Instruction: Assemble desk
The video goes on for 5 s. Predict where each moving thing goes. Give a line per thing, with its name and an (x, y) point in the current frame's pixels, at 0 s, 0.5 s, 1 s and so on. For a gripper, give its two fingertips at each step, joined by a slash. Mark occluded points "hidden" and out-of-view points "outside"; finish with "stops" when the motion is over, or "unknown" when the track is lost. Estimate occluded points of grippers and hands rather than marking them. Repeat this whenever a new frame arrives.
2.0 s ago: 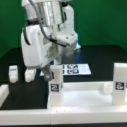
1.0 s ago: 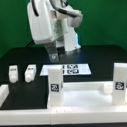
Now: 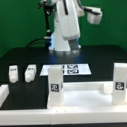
white desk top: (88, 98) (88, 98) (88, 98) (88, 98) (88, 98) (88, 98) (81, 93) (81, 92) (85, 91) (83, 89) (75, 85)
white desk leg: (56, 87) (56, 87) (56, 87) (56, 87) (56, 87) (56, 87) (62, 85) (85, 84) (104, 81) (109, 74) (104, 65)
white desk leg: (120, 85) (120, 85) (120, 85) (120, 85) (120, 85) (119, 84) (112, 75) (106, 68) (99, 63) (84, 60) (62, 59)
gripper: (75, 48)/(76, 53) (78, 66)/(79, 74) (78, 67)/(79, 75) (85, 83)/(86, 93) (89, 87)/(90, 92) (89, 88)/(89, 89) (72, 83)/(73, 84) (66, 84)/(67, 84) (62, 86)/(64, 86) (55, 88)/(57, 87) (51, 90)/(52, 89)

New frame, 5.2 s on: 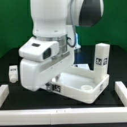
white desk top: (72, 83) (64, 83) (70, 86) (78, 88) (85, 93) (87, 95) (86, 97) (86, 98) stops
white desk leg: (101, 62) (91, 60) (92, 61) (101, 61) (110, 66) (111, 68) (109, 70) (108, 71) stops
white desk leg: (53, 58) (43, 57) (43, 62) (49, 62) (57, 66) (58, 68) (57, 71) (56, 73) stops
gripper: (53, 90)/(54, 89) (54, 92)/(55, 91) (68, 99)/(68, 98) (71, 99)/(71, 97) (79, 105)/(79, 104) (81, 107)/(81, 106) (81, 107)/(80, 106) (72, 87)/(74, 77) (64, 88)/(74, 78) (27, 68)/(47, 61) (23, 68)/(47, 63)

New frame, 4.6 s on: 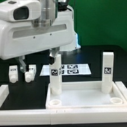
white desk leg: (31, 73) (31, 73) (31, 73) (31, 73) (31, 73) (31, 73) (31, 73) (33, 72) (39, 70) (41, 70) (41, 72)
gripper: (27, 70)/(49, 63) (18, 63)/(42, 59) (12, 53)/(34, 49) (17, 61)/(37, 57) (24, 70)/(42, 65) (23, 72)/(40, 69) (25, 73)/(41, 70) (29, 73)/(39, 72) (36, 72)/(43, 69) (38, 72)/(43, 69) (43, 72)/(45, 69)

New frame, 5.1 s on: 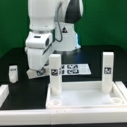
white desk leg: (40, 72) (37, 72) (36, 72) (39, 73) (40, 74) stops
gripper: (43, 72)/(45, 69) (43, 72)/(41, 69) (39, 71)/(36, 69) (45, 73)/(39, 71) (46, 72)/(37, 68) (36, 67)/(31, 61) (32, 68)/(34, 63) (29, 68)/(42, 64) (28, 67)/(44, 65) (25, 66)/(43, 66) (28, 66)/(44, 67)

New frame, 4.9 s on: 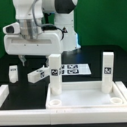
white desk leg: (40, 74) (40, 74) (40, 74) (40, 74) (40, 74) (40, 74) (40, 74) (40, 73) (38, 68) (30, 63) (28, 60)
gripper: (27, 66)/(44, 67) (31, 67)/(45, 69) (31, 66)/(42, 68) (32, 67)/(43, 68) (28, 72)/(39, 73) (30, 72)/(41, 74) (32, 72)/(40, 74) (34, 72)/(38, 73) (29, 63)/(34, 63) (22, 58)/(29, 56) (18, 54)/(26, 53)

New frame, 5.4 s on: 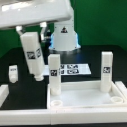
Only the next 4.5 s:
white desk leg: (33, 55) (48, 56) (67, 56) (89, 58) (108, 63) (117, 67) (119, 73) (119, 77) (119, 79) (118, 80)
gripper: (27, 45)/(37, 43) (40, 45)/(50, 44) (76, 42)/(88, 41) (77, 43)/(88, 43) (102, 51)/(113, 50) (111, 54)/(122, 53) (112, 61)/(123, 59) (113, 63)/(124, 62) (112, 66)/(123, 65) (112, 68)/(123, 67)

